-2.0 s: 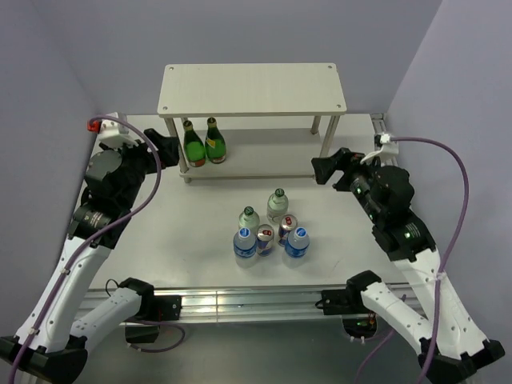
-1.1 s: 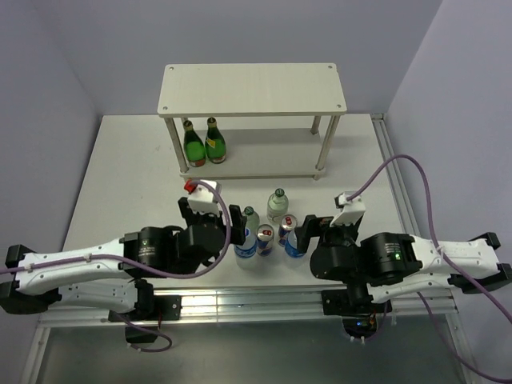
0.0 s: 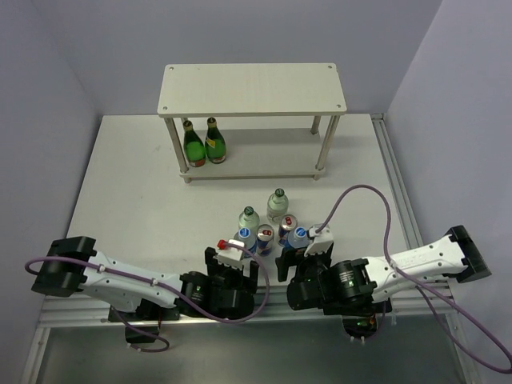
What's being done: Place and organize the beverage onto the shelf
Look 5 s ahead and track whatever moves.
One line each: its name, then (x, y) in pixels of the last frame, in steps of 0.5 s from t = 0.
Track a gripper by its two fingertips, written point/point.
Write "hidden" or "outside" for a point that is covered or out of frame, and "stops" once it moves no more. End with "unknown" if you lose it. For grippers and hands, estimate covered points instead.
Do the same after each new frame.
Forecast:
blue-label plastic water bottle: (296, 247) (292, 243) (293, 241) (296, 225) (302, 182) (304, 154) (301, 151) (300, 148) stops
blue-label plastic water bottle: (245, 248) (245, 248) (243, 248) (240, 247) (235, 246) (230, 246) (226, 246) (227, 245) (227, 245) (224, 245) (213, 242)
robot's left gripper: (228, 256)/(256, 265) (229, 245)/(257, 252) (233, 239)/(261, 246) (235, 240)/(256, 245) (232, 240)/(251, 244) (225, 241)/(244, 244) (223, 241)/(241, 244) (223, 240)/(242, 243) (224, 239)/(243, 242) (220, 240)/(239, 242) (209, 240)/(228, 243)
robot's right gripper: (277, 258)/(305, 253) (274, 250)/(303, 247) (284, 242)/(304, 243) (280, 236)/(300, 239) (287, 185)/(311, 186) (295, 153)/(315, 156) (292, 150)/(310, 154) (291, 146)/(308, 152) (289, 136)/(313, 146) (294, 143)/(318, 154) (302, 150)/(328, 163)

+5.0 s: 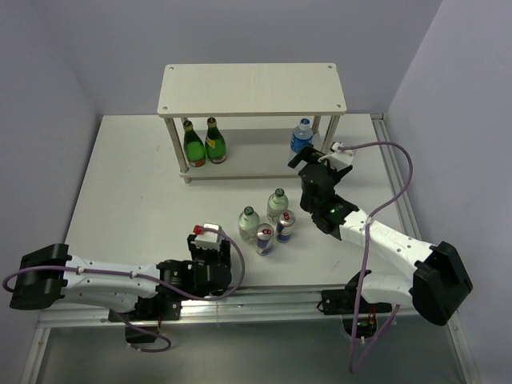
blue-label plastic water bottle: (214, 246) (201, 199) (226, 153) (256, 146) (266, 145) (273, 143) (277, 139) stops
robot's left gripper: (210, 240)/(229, 243) (198, 196)/(220, 199) (213, 147)/(234, 151) (249, 144)/(267, 149) (261, 143)/(279, 147) (268, 141)/(285, 145) (267, 136)/(290, 140) (262, 139)/(288, 143) (243, 139)/(274, 144) (225, 213)/(254, 221) (241, 249)/(268, 260)
robot's right gripper: (302, 149)/(328, 162) (313, 169)/(338, 183) (323, 179)/(348, 194) (324, 184)/(349, 197) (321, 184)/(346, 197) (318, 184)/(344, 197) (318, 185)/(343, 197) (316, 185)/(342, 197) (305, 188)/(331, 196) (280, 213)/(308, 214) (280, 225)/(308, 227)

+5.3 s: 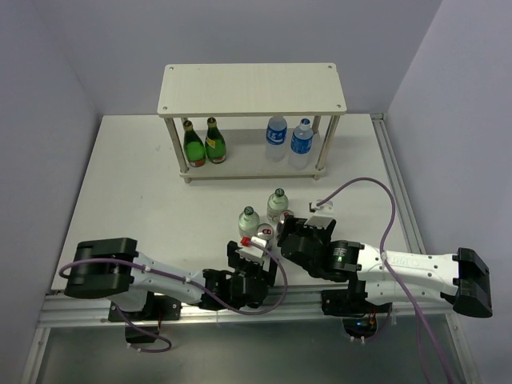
Red Bull can: (265, 239) (260, 238) (253, 235) (242, 239) (227, 215) (202, 128) (190, 77) (187, 70) stops
Red Bull can: (285, 226) (285, 226) (284, 225) (283, 225) (283, 228) (282, 234) (284, 237) (286, 227) (286, 191) (258, 121) (233, 85)
robot's left gripper: (248, 248)/(275, 259) (248, 236)/(272, 242) (248, 235)/(263, 238) (236, 239)/(252, 241) (225, 220)/(243, 222) (194, 131)/(214, 131) (185, 77)/(203, 77) (180, 76)/(198, 75) (171, 85)/(203, 83) (155, 135)/(189, 131) (157, 173)/(188, 170)
robot's right gripper: (283, 228)/(310, 230) (276, 227)/(303, 229) (269, 223)/(293, 226) (271, 221)/(288, 223) (273, 226)/(290, 228) (271, 233)/(288, 234) (274, 235)/(291, 235) (274, 228)/(292, 228) (274, 194)/(295, 192) (243, 106)/(267, 105) (221, 80)/(243, 78)

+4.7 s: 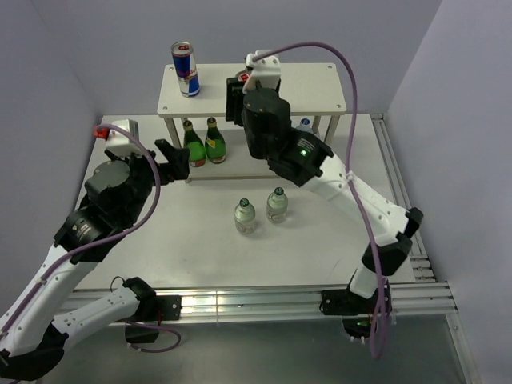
Red Bull can: (244, 94) (227, 80) (219, 78) (214, 72) stops
robot's left gripper: (156, 152)/(188, 149) (157, 175)/(188, 172) (159, 178)/(189, 176) (159, 179)/(189, 176) (162, 180)/(192, 178) (174, 182)/(204, 182) (187, 189)/(215, 190) (186, 193)/(214, 194) stops
robot's right gripper: (232, 93)/(256, 92) (218, 80)/(240, 78) (206, 79)/(227, 77) (205, 72)/(232, 70) (216, 101)/(243, 98) (262, 136)/(291, 138) (269, 211)/(294, 212) (263, 213)/(286, 215) (267, 203)/(289, 207) (270, 195)/(290, 200) (272, 196)/(292, 201)

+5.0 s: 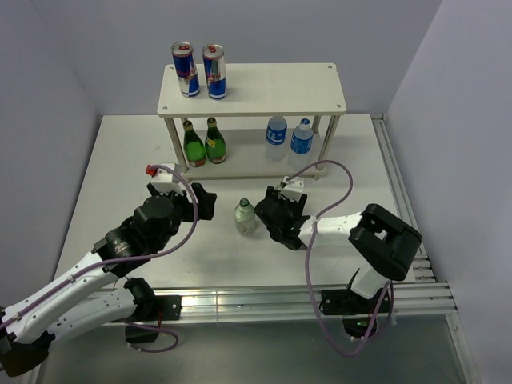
clear glass bottle with green cap: (282, 198) (284, 184) (288, 165) (291, 135) (286, 100) (282, 75) (282, 68) (283, 67) (279, 69) stops
robot's right gripper: (272, 197)/(293, 202) (275, 195)/(297, 198) (271, 165)/(296, 167) (274, 130)/(302, 132) (269, 102)/(297, 105) (267, 77)/(294, 81) (266, 75)/(292, 78) (268, 74)/(293, 77) (262, 72)/(291, 77) (267, 85)/(298, 90) (281, 107)/(312, 113)

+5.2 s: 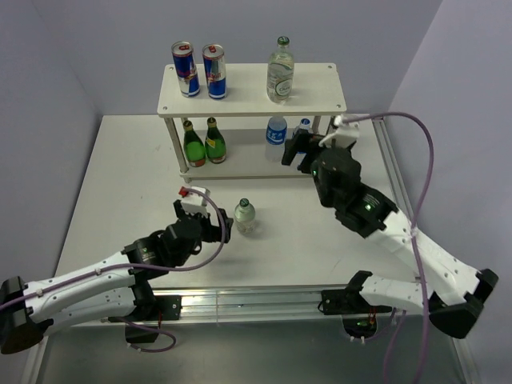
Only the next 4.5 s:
clear glass bottle with green cap: (280, 71) (280, 71) (280, 71) (280, 71) (280, 71) (279, 70) (277, 68) (273, 65) (267, 61) (266, 60)
clear glass bottle with green cap: (245, 216) (245, 216) (245, 214) (257, 196) (281, 136) (293, 89) (294, 86) (293, 80) (291, 74) (293, 69)
robot's left gripper: (204, 213)/(232, 219) (227, 221)/(252, 231) (237, 209)/(260, 216) (244, 202)/(262, 208) (284, 115)/(309, 120) (289, 90)/(312, 96) (290, 86)/(312, 94) (291, 78)/(314, 86) (285, 69)/(308, 74) (285, 66)/(310, 73)
robot's right gripper: (288, 140)/(319, 145) (306, 169)/(335, 175) (304, 178)/(332, 183) (305, 180)/(334, 185) (320, 178)/(348, 187) (324, 182)/(352, 191) stops

